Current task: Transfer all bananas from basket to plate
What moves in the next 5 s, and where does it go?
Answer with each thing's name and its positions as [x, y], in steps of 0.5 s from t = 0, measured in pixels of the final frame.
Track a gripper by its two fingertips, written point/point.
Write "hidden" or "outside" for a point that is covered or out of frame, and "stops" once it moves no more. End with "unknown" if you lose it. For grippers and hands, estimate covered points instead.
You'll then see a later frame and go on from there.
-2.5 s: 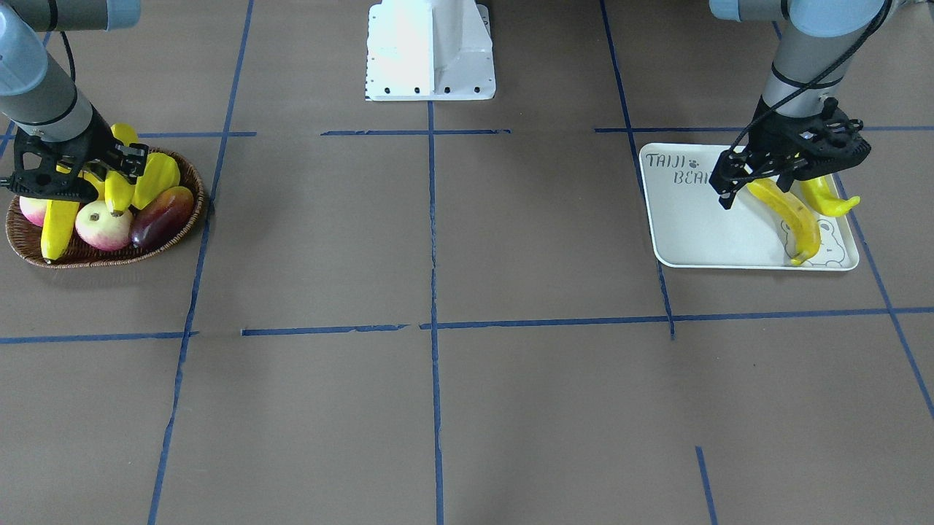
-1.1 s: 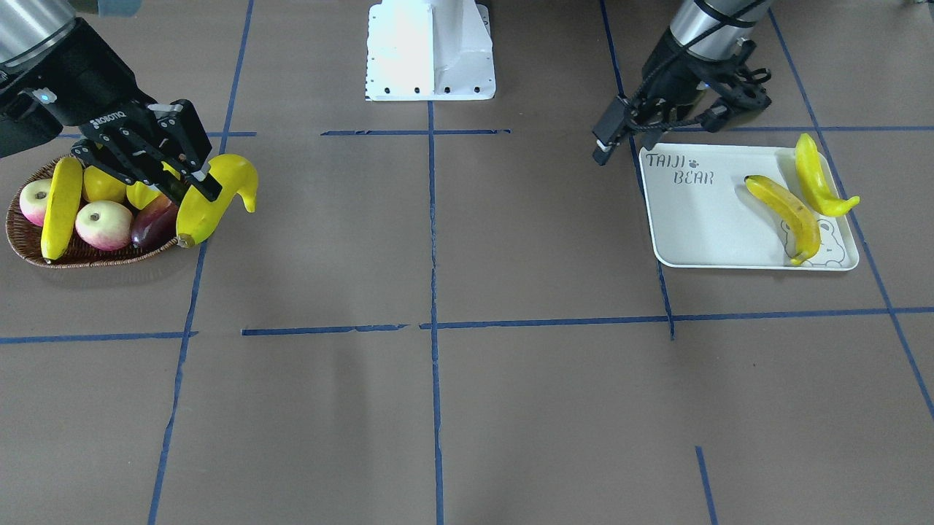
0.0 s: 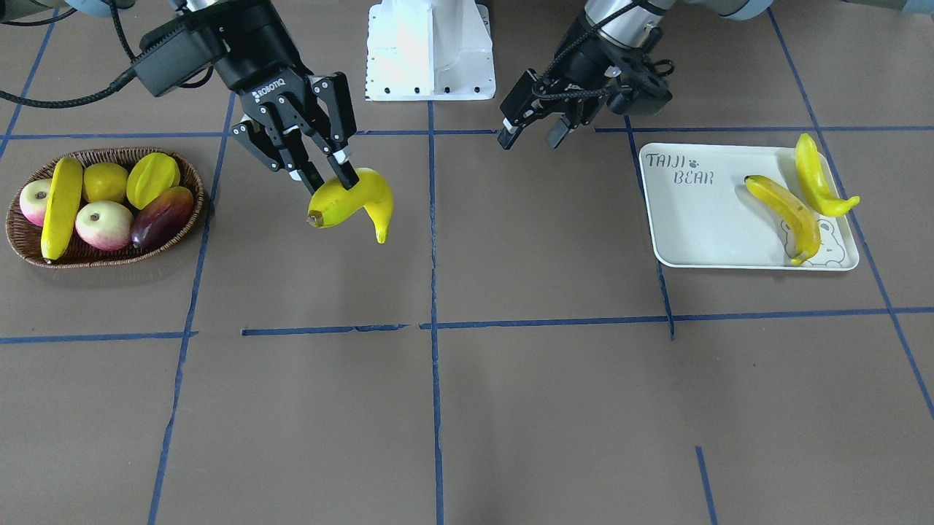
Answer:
curved yellow banana: [356, 200] [377, 187] [397, 175] [412, 167] [421, 164] [430, 161] [440, 154] [446, 149] [449, 148] [483, 153] [518, 159]
robot's left gripper: [549, 143]/[506, 144] [524, 133]/[486, 139] [511, 128]/[491, 147] [492, 149]/[495, 180] [482, 153]/[495, 189] [469, 151]/[491, 192] [455, 146]/[477, 188] [449, 153]/[464, 184] [447, 153]/[458, 174] [449, 155]/[461, 177] [493, 180]/[501, 200]
robot's right gripper: [349, 188]/[323, 198] [371, 174]/[345, 185] [384, 161]/[359, 173] [409, 144]/[384, 158] [416, 139]/[390, 154] [421, 138]/[396, 152] [433, 129]/[408, 144] [441, 123]/[416, 139] [444, 118]/[415, 136] [455, 85]/[396, 126] [432, 73]/[373, 115]

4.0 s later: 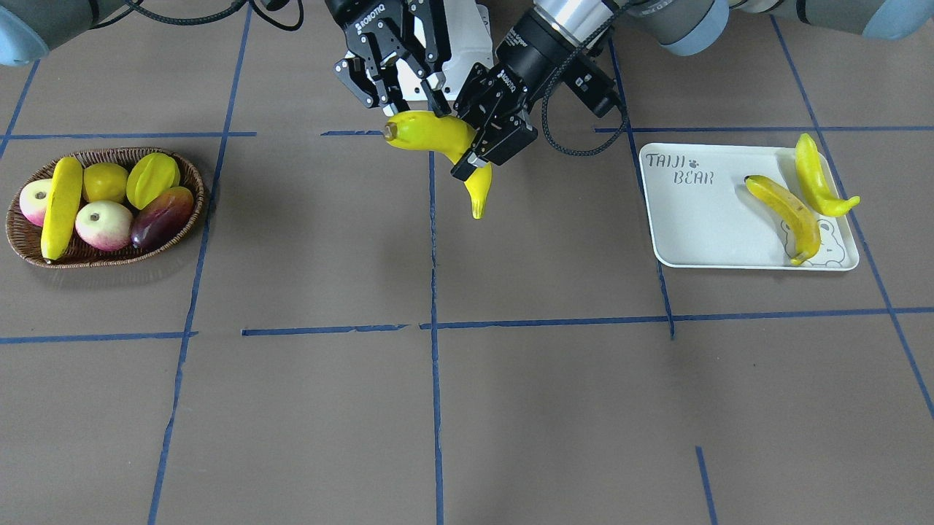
curved yellow banana: [447, 147] [481, 153] [515, 159] [549, 164] [620, 176] [695, 189] [766, 201] [758, 204] [751, 206] [739, 213] [738, 213]
robot's left gripper: [447, 154]/[458, 175] [448, 155]/[460, 177] [488, 179]/[497, 200] [560, 181]/[557, 196] [643, 194]/[632, 204] [738, 199]/[723, 206] [786, 217]/[770, 225] [783, 226]/[767, 232] [772, 224]/[755, 229] [775, 207]/[741, 215] [768, 186]/[734, 194]
robot's right gripper: [443, 119]/[416, 136] [455, 87]/[396, 127] [435, 71]/[376, 114] [383, 105]/[321, 135] [302, 140]/[232, 154] [215, 151]/[143, 160] [165, 163]/[96, 169] [153, 169]/[86, 173] [146, 170]/[79, 173] [137, 176]/[70, 178] [101, 184]/[33, 186]

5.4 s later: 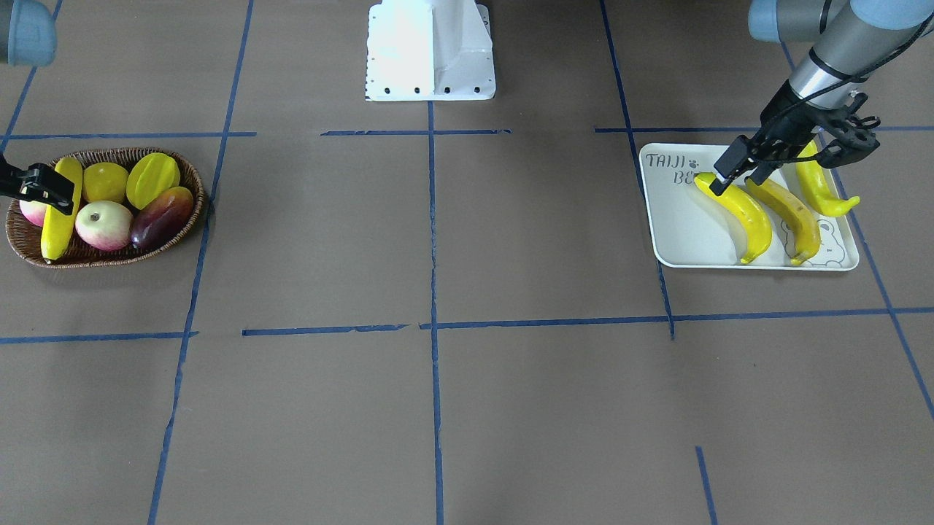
slender yellow banana: [61, 207] [61, 207] [61, 207] [61, 207] [61, 207] [61, 207] [64, 189] [67, 170] [98, 169] [179, 201] [240, 201]
robot's left gripper: [752, 183]/[715, 192] [745, 185]/[707, 194] [742, 186]/[704, 193] [743, 185]/[705, 193] [743, 185]/[705, 193] [743, 185]/[705, 192] [743, 184]/[704, 190] [741, 184]/[703, 190] [720, 189]/[683, 195] [647, 177]/[617, 190] [564, 152]/[539, 167]
robot's right gripper: [68, 208]/[0, 209] [62, 242]/[3, 243] [59, 250]/[4, 251] [65, 245]/[12, 246] [72, 242]/[21, 243] [76, 241]/[36, 242] [70, 236]/[47, 237] [59, 204]/[35, 205] [91, 203]/[63, 206] [149, 230]/[115, 236] [251, 219]/[217, 227]

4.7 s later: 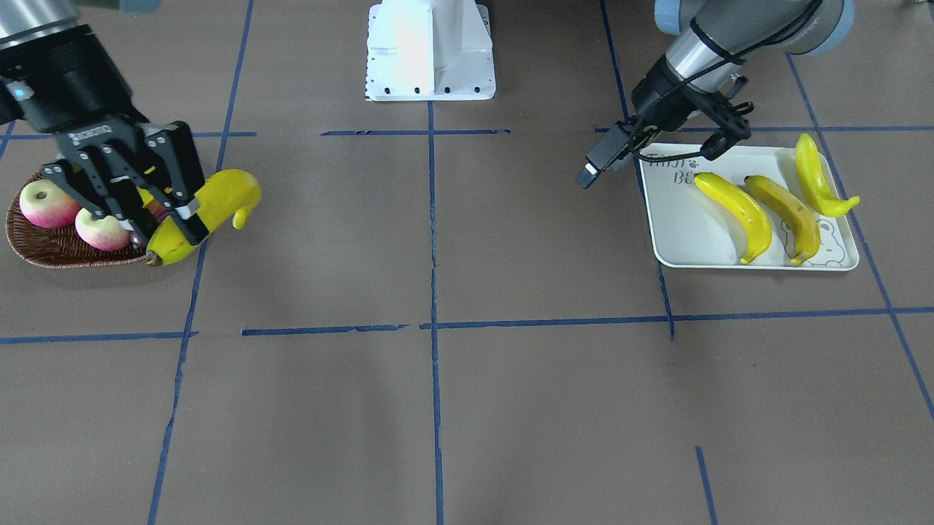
slender yellow banana: [206, 211] [257, 195] [308, 178] [354, 163] [374, 152] [395, 141] [415, 131] [420, 127] [425, 125] [434, 138] [478, 152]
robot's left gripper: [613, 168]/[585, 183] [547, 151]/[524, 163] [505, 152]/[506, 169] [476, 145]/[494, 177] [440, 130]/[455, 164] [428, 126]/[444, 161] [427, 128]/[444, 164] [426, 133]/[440, 163] [425, 142]/[433, 159] [428, 145]/[437, 163] [468, 176]/[473, 192]
robot's right gripper: [193, 239]/[159, 246] [263, 205]/[229, 215] [300, 175]/[268, 187] [334, 160]/[301, 173] [349, 153]/[316, 166] [380, 136]/[347, 150] [404, 117]/[372, 132] [417, 106]/[385, 122] [425, 94]/[376, 119] [428, 67]/[359, 105] [398, 44]/[330, 85]

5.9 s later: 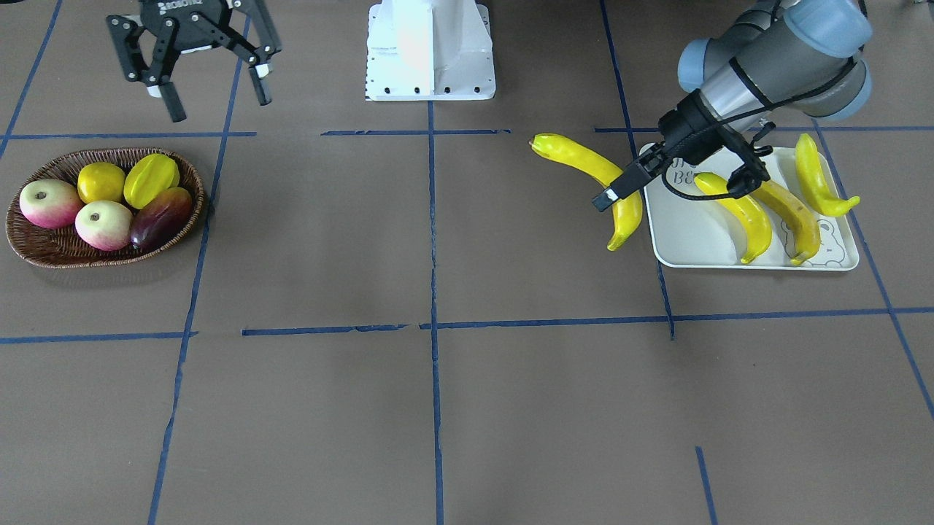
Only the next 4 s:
slender yellow banana: [597, 178] [673, 188] [691, 194] [700, 198] [701, 201] stops
robot's left gripper: [606, 199]/[597, 206] [684, 212]/[673, 216] [719, 211]/[706, 214] [712, 212]/[698, 216] [736, 206]/[707, 210] [815, 208]/[775, 211] outside/[887, 199] outside outside
robot's right gripper: [264, 107]/[185, 122] [133, 138]/[46, 145] [34, 161]/outside [21, 168]/outside [14, 174]/outside [3, 169]/outside outside outside outside

